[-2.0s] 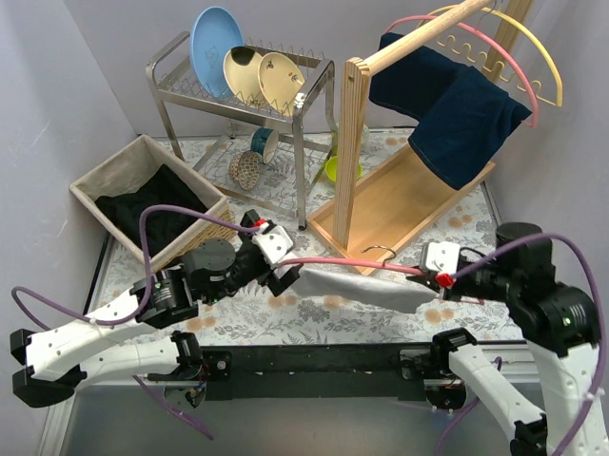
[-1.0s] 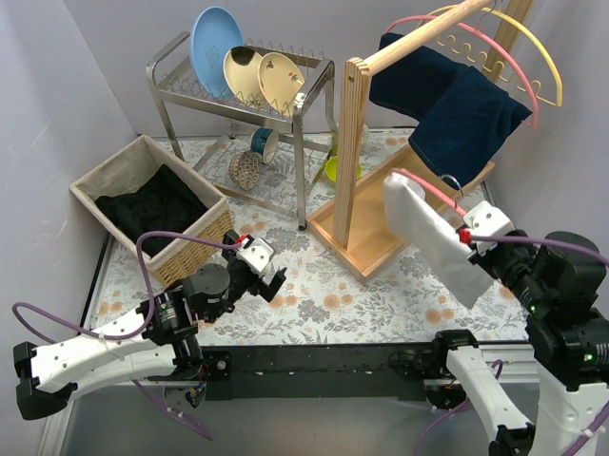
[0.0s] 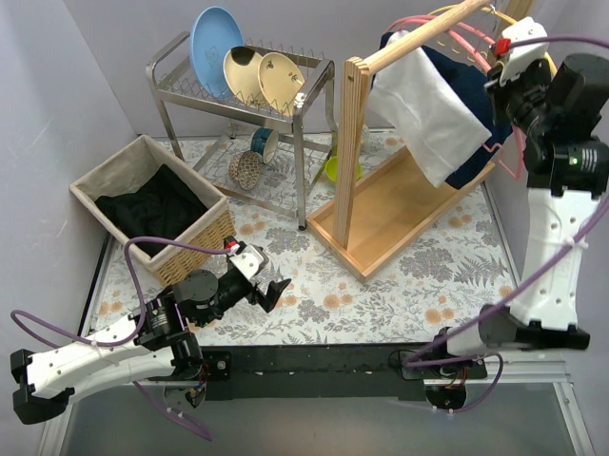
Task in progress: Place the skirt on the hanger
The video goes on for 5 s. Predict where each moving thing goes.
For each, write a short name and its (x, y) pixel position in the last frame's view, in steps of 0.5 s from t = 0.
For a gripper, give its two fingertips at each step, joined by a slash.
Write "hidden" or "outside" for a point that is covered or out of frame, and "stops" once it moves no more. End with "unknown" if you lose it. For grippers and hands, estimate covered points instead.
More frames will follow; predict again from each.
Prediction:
pink hanger: (458, 87) (449, 74) (451, 77) (456, 77) (460, 71) (459, 68) (455, 69) (452, 70) (453, 69) (453, 70) (447, 72)
white skirt: (426, 109) (419, 99) (419, 105) (426, 120) (429, 119) (429, 118) (426, 117) (424, 117) (427, 118) (427, 117) (421, 117)
pink hanger: (466, 58) (467, 58) (467, 59) (465, 59) (465, 57) (464, 56) (462, 56) (461, 55) (461, 55) (460, 54) (454, 53)
yellow hanger: (493, 46) (493, 46) (493, 46) (492, 46) (493, 45) (490, 43) (489, 43) (485, 40) (475, 32) (466, 29) (452, 28)
robot's right gripper: (486, 85)/(490, 83) (470, 72)/(473, 70) (467, 84)/(491, 69) (548, 78)/(594, 61) (553, 82)/(588, 72) (532, 61)/(564, 51) (540, 59)/(570, 51) (537, 56)/(566, 47) (555, 59)/(561, 57) (550, 63)/(550, 63) (529, 42)/(529, 42)

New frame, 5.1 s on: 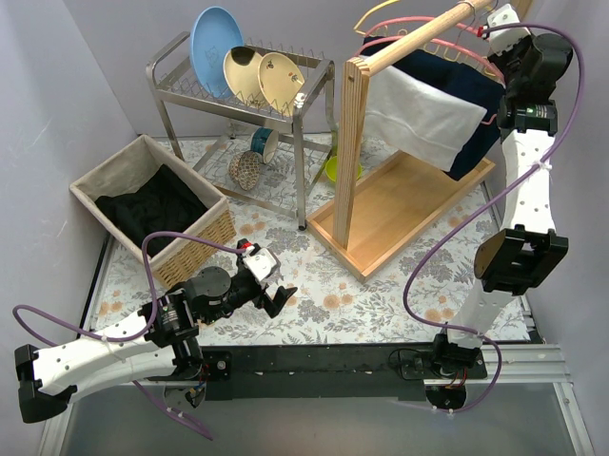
pink hanger: (445, 73) (447, 76) (451, 76) (451, 80) (450, 81) (448, 77) (451, 77) (455, 78) (457, 77) stops
white skirt: (419, 117) (422, 120) (422, 121) (420, 119) (417, 114) (419, 103) (421, 109) (424, 114) (426, 117) stops
pink hanger: (452, 52) (453, 56) (455, 56) (462, 61) stops
yellow hanger: (447, 28) (448, 40) (455, 61) (483, 89) (534, 69) (560, 40) (494, 80) (428, 120) (396, 173) (376, 230) (357, 287)
robot's left gripper: (272, 256)/(297, 287) (273, 256)/(297, 287) (273, 257)/(298, 289) (274, 257)/(298, 289) (274, 258)/(298, 289) (275, 258)/(298, 290) (273, 257)/(297, 289) (262, 234)/(289, 269) (211, 209)/(232, 255) (315, 230)/(341, 260) (342, 264)/(354, 281)
robot's right gripper: (528, 45)/(528, 45) (537, 52)/(537, 52) (547, 73)/(547, 73) (565, 122)/(565, 122) outside outside outside (572, 126)/(572, 126) (479, 176)/(479, 176) (441, 222)/(441, 222) (425, 241)/(425, 241)

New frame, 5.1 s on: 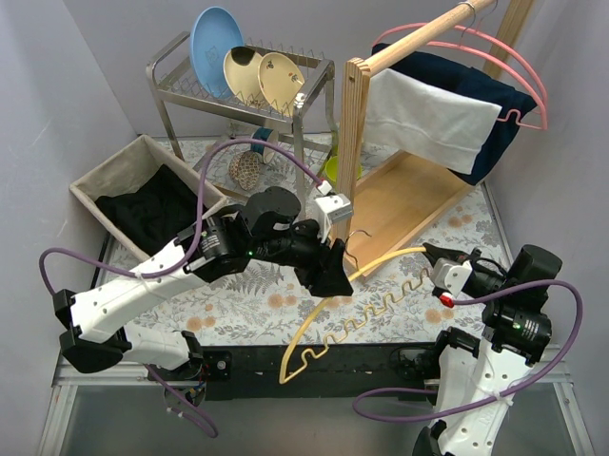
yellow hanger: (351, 303) (344, 299) (310, 310) (271, 290) (268, 282) (270, 274) (274, 267) (278, 255) (282, 242) (290, 228) (294, 234)
robot's left gripper: (343, 277)/(352, 291) (344, 297)/(346, 300) (306, 307)/(309, 309) (276, 280)/(280, 280) (265, 258)/(269, 257) (265, 255)/(269, 253) (268, 248)/(272, 246) (275, 240)/(279, 238) (278, 229)/(282, 227) (282, 221)/(285, 218) (268, 234)/(290, 212)
robot's right gripper: (422, 244)/(422, 244) (418, 250)/(418, 250) (402, 274)/(419, 239) (392, 261)/(400, 230) (353, 295)/(353, 261) (321, 300)/(321, 263) (294, 286)/(308, 256) (286, 284)/(302, 259) (285, 270)/(299, 255) (295, 260)/(296, 259) (299, 270)/(300, 269)

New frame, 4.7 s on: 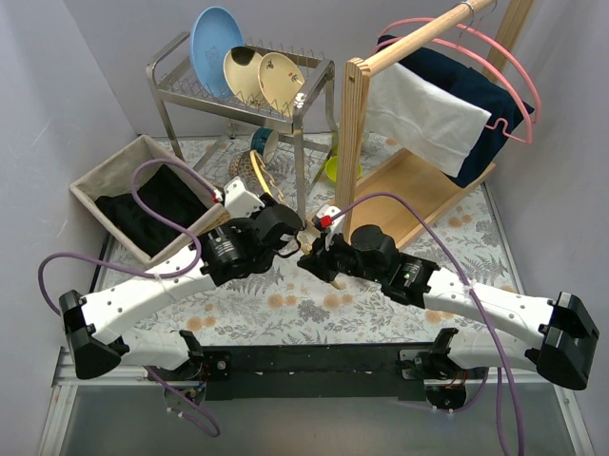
yellow hanger: (293, 224) (294, 239) (295, 243) (300, 263) (301, 283) (310, 300) (321, 295) (327, 284) (338, 277) stops
robot's left gripper: (277, 225)/(290, 215) (263, 233)/(287, 212) (250, 237)/(279, 267) (250, 249)/(263, 295) (270, 276)/(271, 285) (278, 295)/(279, 299) (287, 294)/(288, 299) (264, 250)/(288, 282) (218, 211)/(259, 221) (134, 185)/(156, 165) (167, 192)/(178, 180)
robot's right gripper: (299, 260)/(300, 259) (304, 270)/(305, 269) (321, 279)/(321, 278) (345, 290)/(345, 288) (355, 302)/(354, 300) (350, 305)/(341, 288) (322, 289)/(321, 283) (342, 271)/(342, 269) (353, 267)/(353, 265) (352, 268)/(352, 266) (353, 273)/(353, 271)

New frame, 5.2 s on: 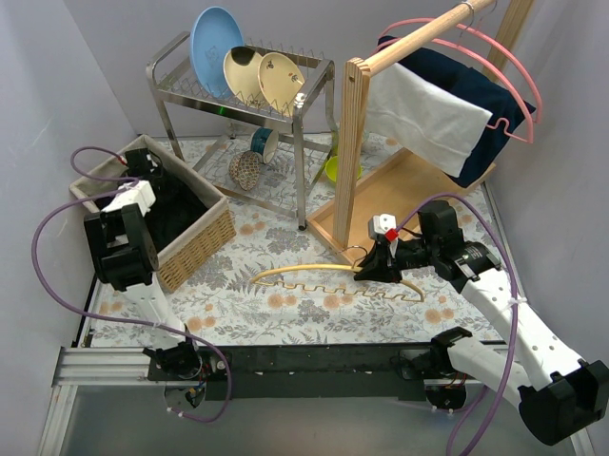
yellow hanger: (339, 280) (338, 280) (345, 271) (381, 231) (392, 214) (390, 211) (377, 215) (363, 219) (363, 221) stops
black skirt: (155, 209) (154, 190) (161, 144) (221, 196) (274, 252) (316, 290) (334, 299) (338, 299) (335, 298) (331, 297) (323, 296)
robot's left gripper: (179, 195)/(183, 190) (134, 136)/(135, 135) (112, 59)/(114, 58) (174, 83)/(174, 83) (253, 196)/(253, 196) (335, 271)/(338, 274) (304, 270)/(326, 288) (272, 272)/(299, 264) (278, 245)/(293, 238) (287, 253)/(292, 251) (281, 224)/(283, 223)
robot's right gripper: (353, 274)/(353, 272) (353, 274)/(353, 272) (361, 266)/(361, 263) (388, 228)/(389, 226) (411, 212)/(412, 210) (410, 206)/(411, 203) (395, 215)/(396, 213) (384, 218)/(385, 216) stops

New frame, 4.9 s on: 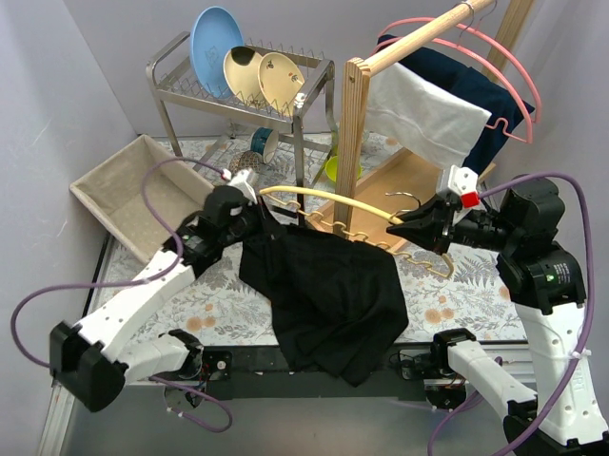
yellow hanger: (363, 224) (349, 231) (335, 239) (302, 268) (302, 255) (336, 271) (356, 264) (359, 262) (349, 269) (344, 264) (344, 253)
black skirt: (328, 296) (287, 296) (247, 297) (242, 301) (241, 303) (242, 302) (246, 299) (250, 296) (254, 293) (260, 286) (269, 276)
robot's left gripper: (283, 229)/(284, 229) (267, 227)/(269, 227) (256, 292)/(257, 292) (229, 288)/(229, 287) (216, 258)/(216, 258) (234, 246)/(235, 245) (241, 236)/(242, 235) (250, 235)/(252, 235) (277, 217)/(278, 217) (281, 201)/(282, 200) (312, 216)/(313, 215)
robot's right gripper: (387, 223)/(388, 221) (398, 198)/(399, 196) (363, 236)/(363, 233) (340, 257)/(339, 254) (339, 239)/(338, 236) (359, 270)/(359, 267) (371, 263)/(371, 260) (370, 259)/(371, 257) (355, 264)/(355, 261) (357, 252)/(357, 249) (345, 246)/(346, 244)

